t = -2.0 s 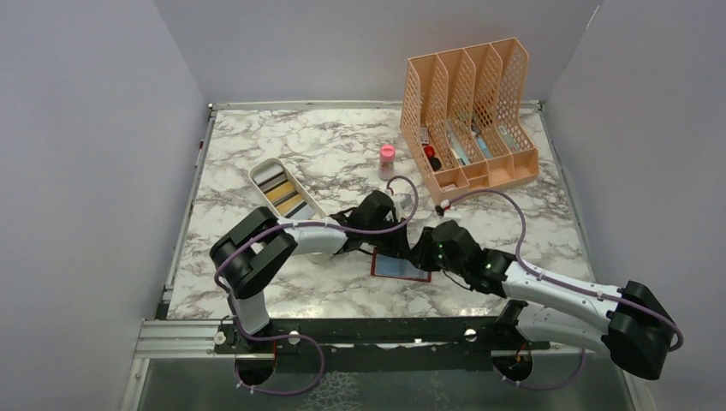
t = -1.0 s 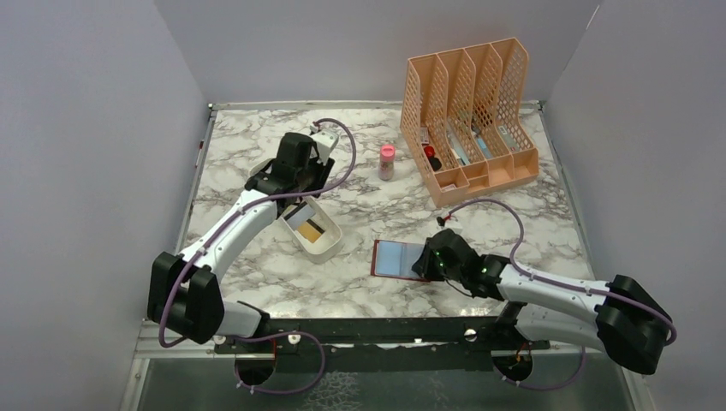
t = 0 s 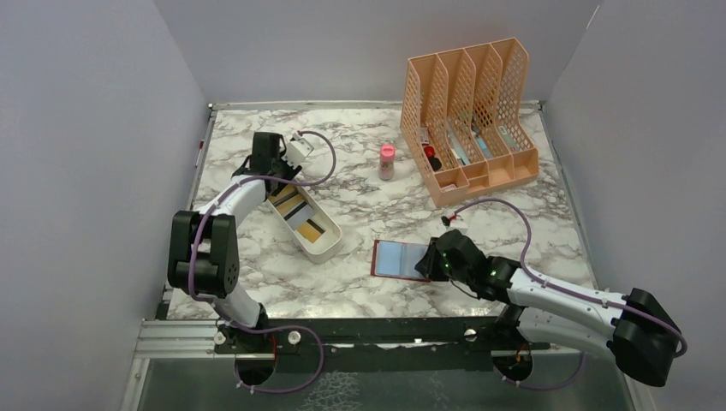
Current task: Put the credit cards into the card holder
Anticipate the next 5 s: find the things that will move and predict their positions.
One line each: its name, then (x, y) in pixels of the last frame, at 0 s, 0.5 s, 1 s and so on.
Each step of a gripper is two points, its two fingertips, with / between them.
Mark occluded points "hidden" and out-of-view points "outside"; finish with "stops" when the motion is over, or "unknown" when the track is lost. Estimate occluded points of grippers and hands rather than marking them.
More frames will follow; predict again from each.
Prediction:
robot's left gripper: (267, 170)/(278, 180) (268, 172)/(277, 181) (271, 171)/(273, 173) (273, 174)/(274, 174) (275, 174)/(276, 175) (275, 165)/(275, 166) (278, 170)/(278, 171) (280, 178)/(280, 178) (277, 174)/(278, 174) (271, 170)/(276, 176) (266, 163)/(270, 168)

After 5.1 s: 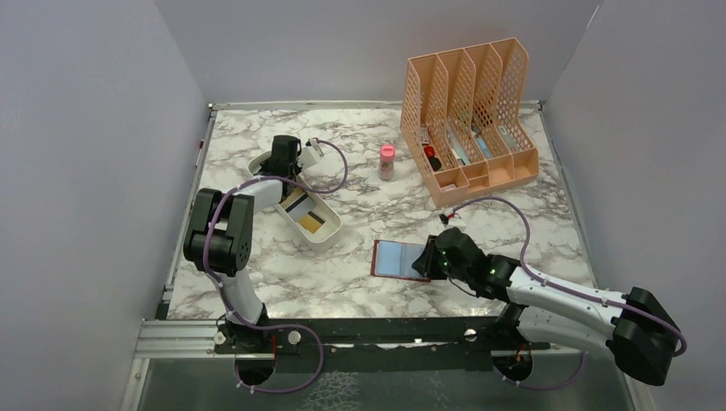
grey card with black stripe: hidden hidden hidden hidden hidden hidden hidden (373, 212) (393, 237) (395, 246) (397, 252)
robot's left gripper: (267, 163)/(270, 168) (266, 162)/(272, 171) (269, 165)/(271, 167) (269, 163)/(270, 165) (269, 161)/(269, 161) (281, 157)/(281, 157) (319, 150)/(319, 150) (369, 211)/(369, 211) (388, 235)/(388, 235) (394, 243)/(394, 243) (393, 248)/(393, 248)
robot's right gripper: (413, 265)/(417, 265) (413, 264)/(417, 264) (413, 265)/(417, 265) (413, 265)/(417, 265) (412, 264)/(416, 264) (412, 264)/(415, 264) (417, 268)/(422, 268) (425, 267)/(429, 267) (424, 267)/(427, 267) (427, 269)/(431, 269) (424, 264)/(428, 264)

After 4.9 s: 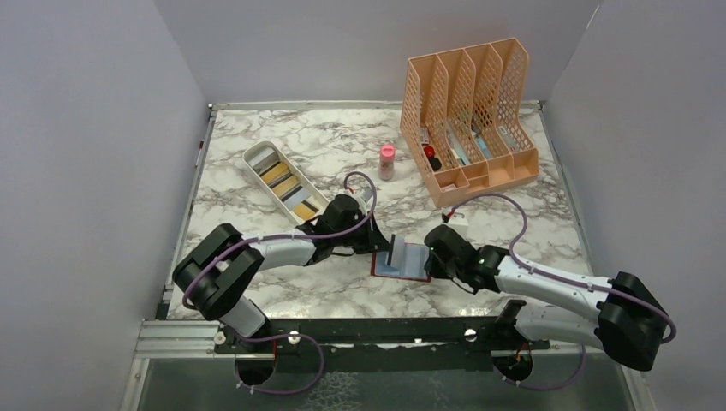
grey card with black stripe: (396, 251) (399, 257) (400, 258) (401, 258) (401, 258) (403, 257) (405, 257) (406, 257) stops
robot's left gripper: (392, 248)/(392, 248) (394, 254)/(394, 254) (394, 254)/(394, 254) (396, 254)/(396, 254) (395, 255)/(395, 255) (394, 256)/(394, 256) (399, 251)/(399, 251) (399, 252)/(399, 252) (398, 254)/(398, 254) (400, 256)/(400, 256) (403, 258)/(406, 257)

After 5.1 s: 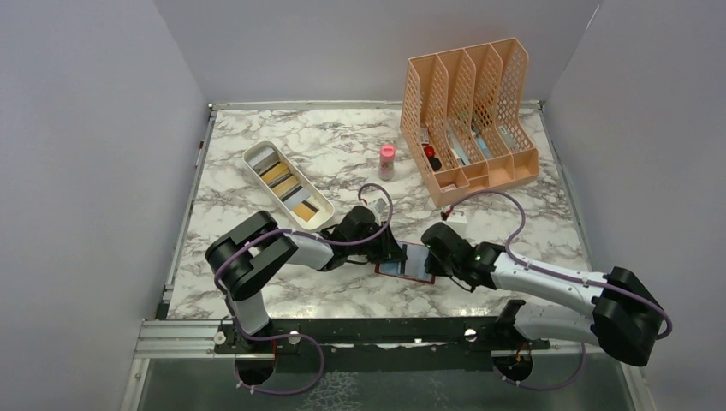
robot's left gripper: (403, 258)/(407, 257) (404, 257)/(410, 256) (412, 256)/(417, 255) (414, 258)/(420, 258) (414, 258)/(420, 258) (419, 260)/(426, 260) (420, 260)/(427, 260) (417, 259)/(424, 259) stops
robot's right gripper: (426, 263)/(431, 264) (435, 258)/(440, 259) (434, 262)/(438, 263) (432, 262)/(436, 263) (446, 265)/(451, 267) (444, 266)/(447, 267) (444, 266)/(447, 267) (442, 263)/(445, 264) (440, 262)/(443, 263) stops

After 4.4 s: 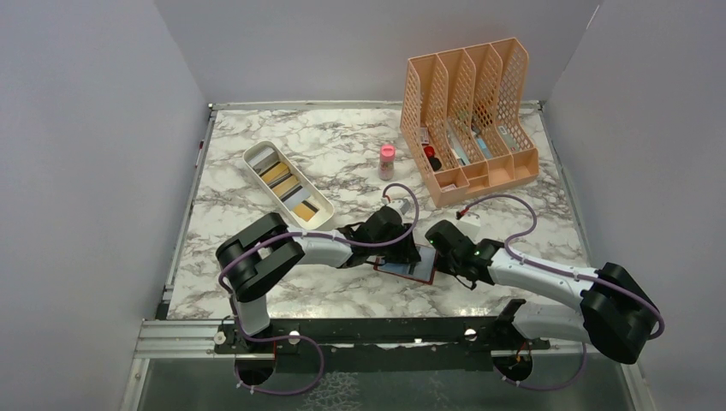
robot's left gripper: (412, 258)/(420, 259) (414, 259)/(422, 259) (412, 252)/(421, 253) (372, 177)/(395, 187) (287, 140)/(302, 151) (269, 154)/(279, 164) (262, 149)/(271, 158) (261, 151)/(268, 159) stops
robot's right gripper: (437, 262)/(440, 263) (436, 260)/(439, 261) (436, 251)/(443, 253) (434, 246)/(448, 248) (430, 244)/(444, 244) (428, 242)/(442, 242) stops

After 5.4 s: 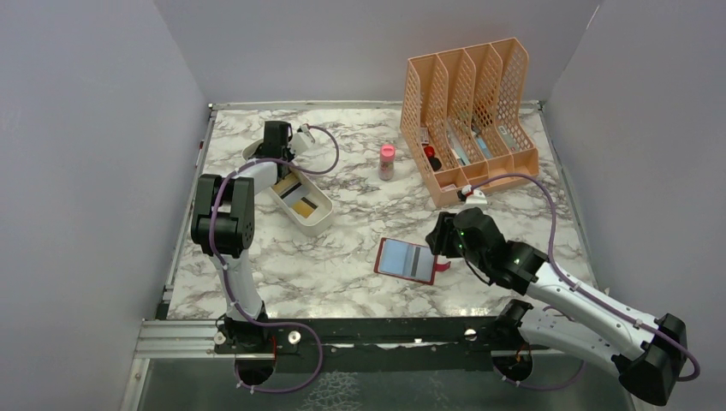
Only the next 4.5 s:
silver-grey credit card: hidden hidden hidden hidden (309, 164) (314, 194) (320, 202) (336, 210) (359, 224) (383, 243)
robot's left gripper: (262, 155)/(263, 156) (265, 158)/(265, 158) (266, 149)/(266, 149) (277, 134)/(277, 134) (308, 163)/(308, 163) (308, 191)/(308, 191) (312, 199)/(312, 199) (322, 202)/(322, 202) (357, 220)/(357, 220) (381, 240)/(381, 240)
robot's right gripper: (427, 237)/(442, 237) (427, 237)/(442, 236) (427, 237)/(441, 237) (416, 251)/(428, 253) (401, 255)/(412, 258) (384, 261)/(397, 263) (390, 261)/(391, 261) (394, 258)/(394, 258) (401, 258)/(402, 258) (408, 253)/(410, 253)

